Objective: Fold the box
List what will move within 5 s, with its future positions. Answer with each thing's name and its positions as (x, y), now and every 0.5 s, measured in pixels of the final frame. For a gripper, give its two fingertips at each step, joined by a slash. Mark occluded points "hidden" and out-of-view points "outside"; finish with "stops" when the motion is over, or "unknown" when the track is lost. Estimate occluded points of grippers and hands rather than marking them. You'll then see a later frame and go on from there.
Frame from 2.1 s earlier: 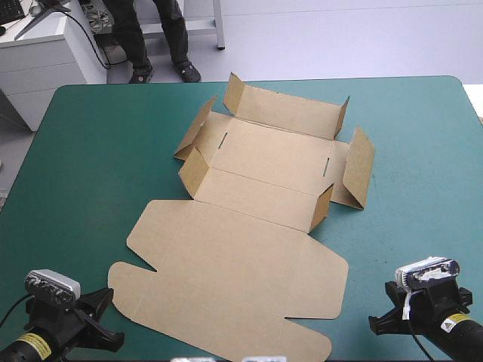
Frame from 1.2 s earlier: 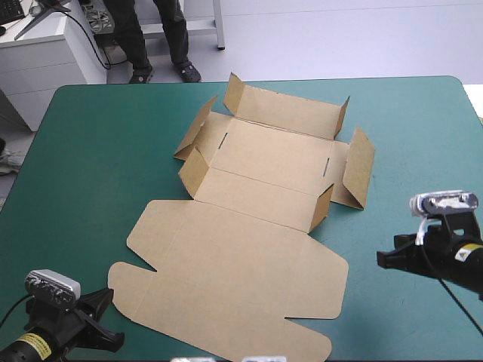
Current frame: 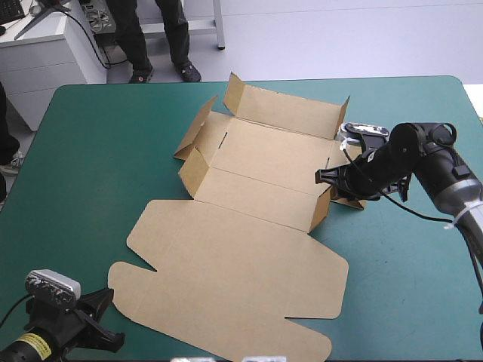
brown cardboard box: (251, 222) (251, 222) (251, 222) (253, 224) (276, 213) (266, 231) (251, 252) (244, 257) (240, 260) stops
right gripper: (332, 198)/(346, 195) (317, 198)/(347, 200) (312, 210)/(332, 212) (320, 210)/(326, 211) (333, 175)/(338, 174) (300, 171)/(303, 168) (262, 174)/(264, 170) (250, 182)/(250, 177) (269, 192)/(269, 188) (339, 208)/(341, 203) (409, 223)/(412, 219)

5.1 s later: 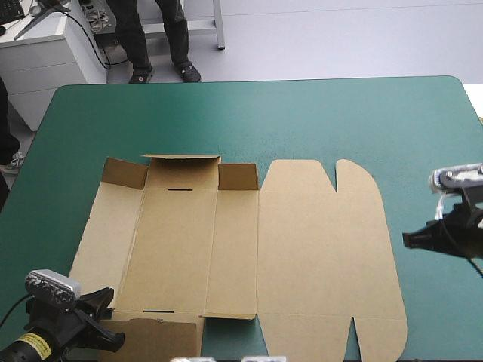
brown cardboard box: (240, 260) (240, 260) (240, 260) (240, 260) (240, 260) (240, 260) (240, 260) (240, 260) (240, 262) (239, 265) (249, 249)
left gripper: (110, 290)/(113, 293) (117, 282)/(120, 286) (132, 230)/(135, 233) (99, 215)/(100, 225) (66, 200)/(65, 217) (45, 193)/(43, 208) (75, 229)/(71, 234) (103, 254)/(96, 259) (113, 259)/(106, 263) (115, 258)/(111, 263) (148, 193)/(147, 199)
right gripper: (426, 227)/(430, 222) (412, 265)/(416, 261) (411, 262)/(414, 258) (410, 262)/(413, 258) (409, 262)/(413, 257) (408, 262)/(412, 257) (405, 263)/(408, 259) (402, 264)/(406, 259) stops

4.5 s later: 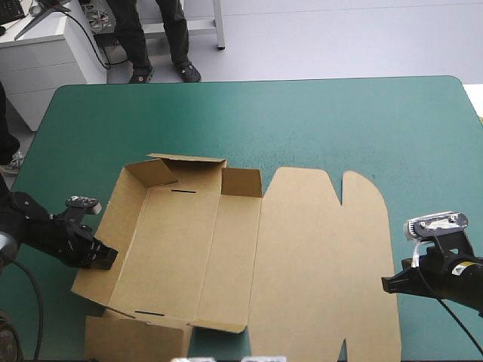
brown cardboard box: (239, 265) (249, 249) (255, 242) (265, 249) (283, 250) (285, 250) (285, 250) (285, 250) (293, 254) (293, 256) (290, 257)
left gripper: (115, 258)/(111, 263) (148, 193)/(148, 198) (188, 149)/(189, 154) (233, 143)/(233, 148) (254, 146)/(254, 152) (256, 146)/(256, 152) (256, 146)/(256, 152) (256, 146)/(256, 152) (267, 154)/(267, 159) stops
right gripper: (402, 264)/(406, 259) (402, 266)/(406, 261) (402, 267)/(405, 262) (402, 267)/(405, 262) (401, 267)/(404, 262) (397, 270)/(400, 261) (387, 282)/(388, 251) (392, 233)/(396, 202) (399, 150)/(401, 122) (397, 160)/(397, 133) (394, 191)/(393, 166)

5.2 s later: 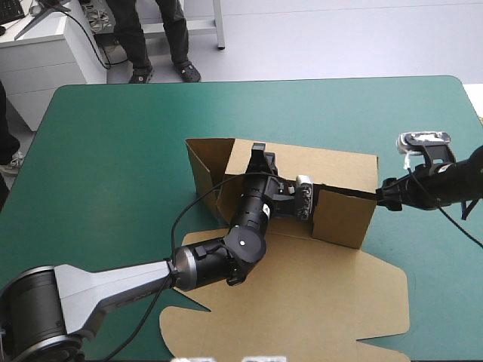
brown cardboard box: (288, 258) (288, 258) (288, 258) (289, 258) (289, 257) (288, 257) (287, 256) (285, 255) (288, 252) (293, 248) (297, 246)
left gripper: (269, 156)/(269, 161) (269, 156)/(269, 161) (269, 156)/(269, 161) (271, 156)/(271, 161) (272, 155)/(272, 160) (273, 154)/(273, 160) (273, 152)/(273, 162) (274, 151)/(274, 163) (281, 155)/(280, 173) (232, 155)/(237, 176) (126, 148)/(142, 161)
right gripper: (389, 207)/(385, 181) (388, 233)/(380, 208) (360, 228)/(350, 211) (361, 223)/(356, 204) (362, 218)/(363, 197) (363, 213)/(369, 192) (363, 208)/(372, 191) (362, 203)/(376, 189) (358, 185)/(370, 178) (350, 164)/(359, 163) (339, 155)/(347, 153)

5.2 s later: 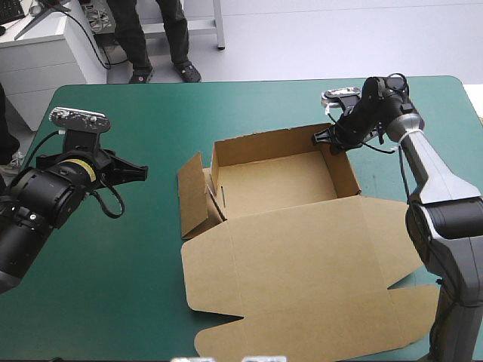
brown cardboard box: (299, 246) (298, 245) (298, 245) (298, 245) (298, 245) (298, 238) (297, 222) (291, 210) (271, 211) (252, 213) (242, 218)
left gripper: (98, 149)/(114, 154) (86, 156)/(99, 160) (77, 157)/(90, 160) (79, 156)/(92, 159) (80, 156)/(93, 159) (82, 158)/(93, 162) (85, 162)/(94, 169) (94, 163)/(100, 172) (116, 157)/(119, 164) (138, 152)/(139, 156) (146, 146)/(147, 151)
right gripper: (332, 153)/(340, 152) (338, 145)/(360, 143) (344, 144)/(370, 144) (335, 158)/(359, 158) (330, 168)/(345, 167) (333, 163)/(342, 161) (346, 147)/(354, 144) (349, 134)/(357, 132) (329, 133)/(337, 131) (309, 133)/(318, 131) (294, 142)/(302, 140)

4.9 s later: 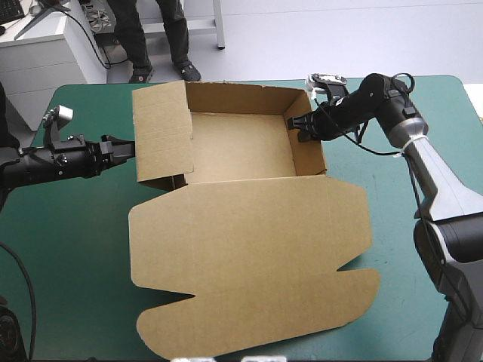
brown cardboard box: (246, 216) (231, 225) (221, 228) (221, 245) (214, 248) (214, 245) (218, 241) (240, 245) (247, 248) stops
left gripper: (145, 147)/(146, 152) (151, 144)/(151, 148) (156, 149)/(156, 153) (158, 182)/(158, 187) (146, 195)/(130, 201) (140, 194)/(126, 198) (142, 186)/(133, 187) (178, 179)/(171, 179) (190, 182)/(184, 182) (193, 183)/(185, 183) (198, 184)/(180, 182)
right gripper: (300, 140)/(307, 139) (279, 147)/(287, 145) (269, 150)/(277, 149) (260, 162)/(267, 160) (251, 161)/(258, 159) (255, 160)/(263, 158) (266, 158)/(274, 156) (297, 167)/(304, 166) (306, 175)/(312, 174) (307, 178)/(315, 177) (307, 180)/(322, 178)

